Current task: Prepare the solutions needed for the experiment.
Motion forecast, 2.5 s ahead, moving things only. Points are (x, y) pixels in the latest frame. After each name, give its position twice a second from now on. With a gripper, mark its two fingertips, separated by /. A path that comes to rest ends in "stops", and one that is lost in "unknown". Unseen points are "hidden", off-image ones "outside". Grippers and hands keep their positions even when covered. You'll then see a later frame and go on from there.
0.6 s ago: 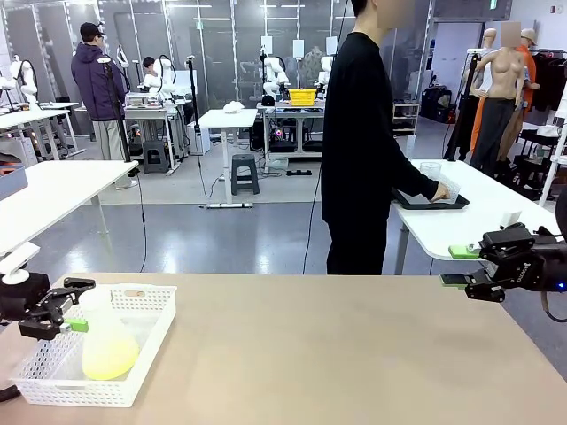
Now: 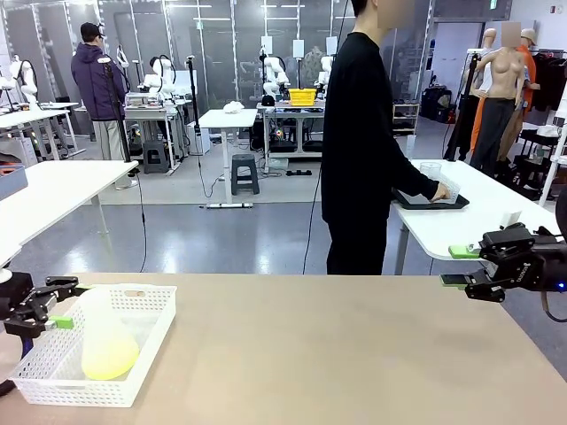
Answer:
robot's left gripper: (74, 325)/(95, 295) (76, 325)/(98, 296) outside/(24, 267) outside/(15, 261) outside/(20, 281) outside/(23, 305)

